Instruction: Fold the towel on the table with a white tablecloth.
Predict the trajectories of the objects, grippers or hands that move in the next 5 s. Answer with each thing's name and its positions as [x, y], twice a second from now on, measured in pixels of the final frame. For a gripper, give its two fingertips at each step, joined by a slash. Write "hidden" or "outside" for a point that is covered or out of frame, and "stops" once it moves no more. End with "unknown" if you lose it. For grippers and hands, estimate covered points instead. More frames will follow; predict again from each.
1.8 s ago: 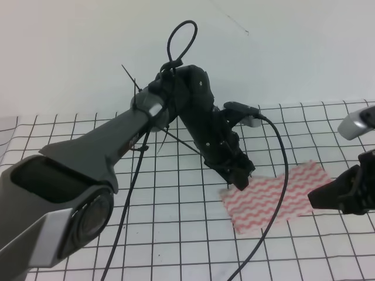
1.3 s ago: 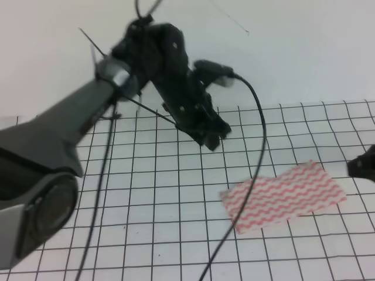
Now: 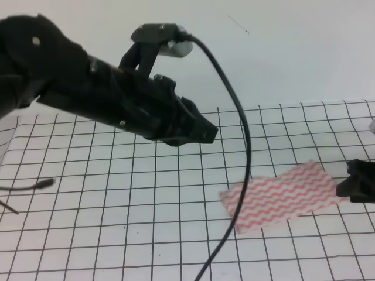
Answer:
pink and white zigzag towel: [283, 198] [283, 198] [280, 198] [273, 199] [261, 200] [253, 202] [249, 206] [245, 210] stops
robot's left gripper: [217, 128]/[217, 128] [214, 132]/[214, 132] [215, 142]/[215, 142] [214, 148]/[214, 148] [212, 156]/[212, 156] [213, 159]/[213, 159] [214, 164]/[214, 164] [214, 164]/[214, 164] [213, 166]/[213, 166] [214, 162]/[214, 162] [214, 163]/[214, 163]
robot's right gripper: [337, 192]/[361, 201] [334, 193]/[356, 202] [327, 189]/[341, 195] [316, 194]/[317, 195] [270, 201]/[271, 202] [246, 208]/[246, 208] [239, 218]/[239, 218] [225, 217]/[231, 216] [220, 199]/[226, 198] [234, 203]/[234, 203] [234, 216]/[235, 215]

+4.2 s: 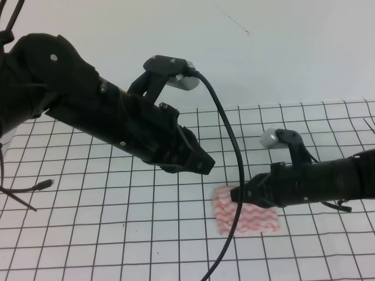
robot's left gripper: [213, 165]/[213, 165] [214, 162]/[214, 162] [213, 162]/[214, 162] [214, 164]/[214, 164] [213, 162]/[213, 162] [191, 126]/[191, 126] [138, 121]/[138, 121] [114, 175]/[114, 175] [119, 191]/[119, 191] [90, 175]/[91, 175] outside
robot's right gripper: [228, 198]/[231, 197] [233, 205]/[233, 205] [235, 223]/[235, 223] [236, 199]/[237, 199] [247, 181]/[247, 181] [278, 91]/[278, 90] outside outside outside stops

